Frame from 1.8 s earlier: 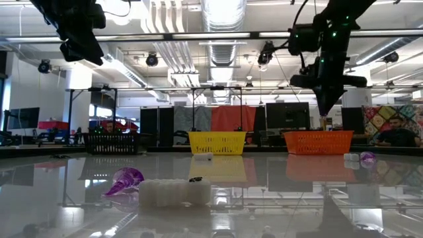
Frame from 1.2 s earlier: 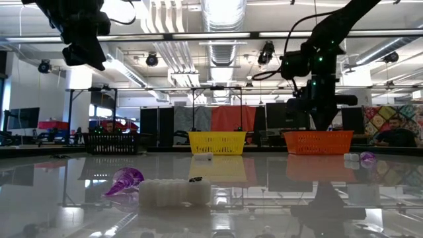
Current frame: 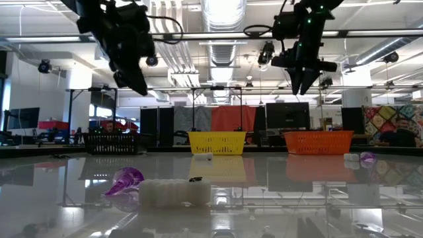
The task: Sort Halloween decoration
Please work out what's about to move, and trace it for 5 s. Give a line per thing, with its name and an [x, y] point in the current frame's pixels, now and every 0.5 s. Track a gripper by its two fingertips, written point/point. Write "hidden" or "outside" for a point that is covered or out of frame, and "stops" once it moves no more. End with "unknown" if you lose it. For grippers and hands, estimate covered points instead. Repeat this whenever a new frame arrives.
white plastic vampire teeth: [203, 157] [203, 157] [203, 157] [203, 157] [203, 157] [196, 148] [186, 136] [169, 120] [135, 113] [119, 120] [116, 126]
robot's left gripper: [144, 93]/[144, 88] [163, 115]/[162, 111] [177, 134]/[176, 130] [193, 144]/[192, 141] [198, 156]/[197, 153] [197, 164]/[197, 162] [191, 157]/[191, 157] [166, 118]/[166, 118] [128, 109]/[128, 109] [115, 118]/[115, 118] [112, 119]/[112, 118]
robot's right gripper: [296, 96]/[302, 96] [291, 86]/[297, 87] [291, 85]/[297, 85] [291, 85]/[296, 85] [294, 85]/[299, 86] [294, 86]/[299, 86] [294, 86]/[299, 86] [294, 85]/[298, 86] [294, 86]/[299, 86] [299, 91]/[303, 91] [298, 91]/[304, 91]

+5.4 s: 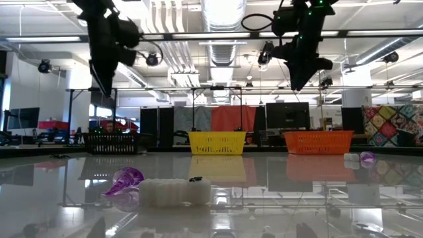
robot's left gripper: [107, 97]/[108, 95] [101, 70]/[102, 67] [91, 63]/[92, 60] [89, 58]/[89, 55] [86, 54]/[87, 50] stops
robot's right gripper: [295, 91]/[298, 92] [268, 79]/[271, 81] [258, 60]/[261, 64] [241, 35]/[246, 43] [207, 21]/[217, 39] [171, 31]/[183, 53] [130, 72]/[146, 97] [127, 102]/[144, 125] [119, 146]/[138, 167] [129, 161]/[148, 181] [133, 166]/[153, 185]

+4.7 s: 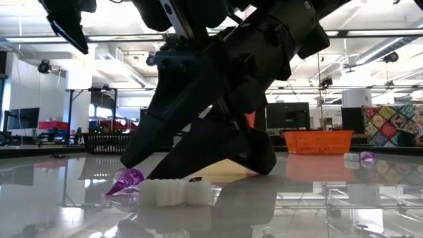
purple translucent witch finger: [125, 181] [125, 181] [124, 181] [161, 174] [233, 132] [284, 111] [304, 113] [316, 114] [322, 122] [322, 124] [322, 126]
robot's left gripper: [86, 53]/[86, 50] [86, 53]/[86, 50] [86, 53]/[86, 50] [84, 54]/[84, 50] [82, 51]/[82, 47] [85, 52]/[85, 49] [85, 53]/[86, 50] [91, 54]/[94, 50] [92, 59]/[95, 55] stops
robot's right gripper: [133, 165]/[152, 184] [133, 172]/[153, 190] [129, 197]/[149, 210] [144, 190]/[144, 190] [242, 121]/[242, 121] [292, 109]/[292, 109] [302, 109]/[302, 109] [323, 112]/[323, 112] [323, 120]/[323, 119] [324, 122]/[324, 122] [323, 124]/[324, 124]

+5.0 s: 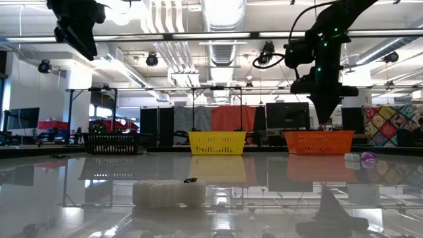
robot's left gripper: [92, 60]/[95, 56] [90, 60]/[93, 56] [92, 65]/[96, 61] [97, 63]/[100, 57] [89, 55]/[93, 47] [87, 62]/[90, 53] [82, 71]/[84, 62] [80, 80]/[81, 72] [84, 85]/[85, 77] [84, 83]/[82, 75] [85, 80]/[81, 72]
robot's right gripper: [323, 124]/[324, 124] [321, 124]/[325, 124] [306, 110]/[311, 110] [299, 100]/[303, 101] [297, 98]/[304, 100] [296, 97]/[303, 98] [305, 94]/[311, 96] [309, 92]/[315, 94] [324, 88]/[332, 89] [331, 86]/[344, 88] [344, 120]/[361, 121]

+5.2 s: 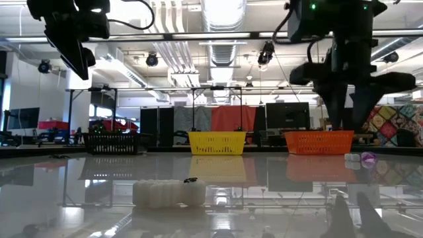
white plastic vampire teeth: [352, 157] [352, 157] [335, 143] [307, 123] [228, 77] [171, 41] [153, 33] [152, 33] [152, 34] [151, 35] [152, 54]
robot's left gripper: [85, 79]/[80, 71] [85, 78]/[80, 71] [85, 78]/[80, 71] [92, 77]/[86, 69] [110, 65]/[104, 55] [129, 47]/[122, 34] [143, 47]/[134, 32] [152, 39]/[143, 23] [156, 38]/[151, 30] [151, 33]/[151, 32] [152, 46]/[152, 45]
robot's right gripper: [338, 128]/[355, 130] [350, 162]/[366, 159] [358, 166]/[361, 166] [310, 124]/[311, 124] [227, 77]/[228, 77] [171, 41]/[171, 41] [153, 33]/[153, 34] [152, 35]/[153, 35] [153, 35]/[153, 36] [151, 34]/[152, 35] [154, 35]/[163, 43]

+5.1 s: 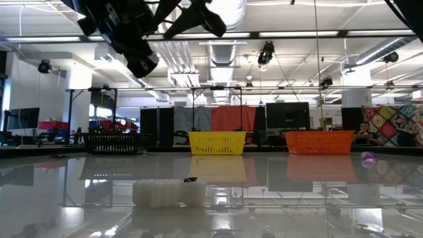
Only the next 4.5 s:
white plastic vampire teeth: [153, 58] [139, 98] [129, 114] [119, 131] hidden hidden hidden hidden hidden hidden
robot's left gripper: [151, 55]/[151, 55] [138, 96]/[138, 95] [121, 108]/[121, 108] [116, 129]/[116, 129] [113, 129]/[117, 127] [95, 105]/[99, 99] [80, 114]/[81, 109] [69, 131]/[70, 128] [66, 146]/[69, 145] [54, 157]/[57, 157]
robot's right gripper: [155, 30]/[164, 39] [182, 53]/[190, 58] [208, 74]/[214, 76] [221, 82]/[225, 83] [227, 85]/[230, 86] [229, 88]/[231, 89] stops

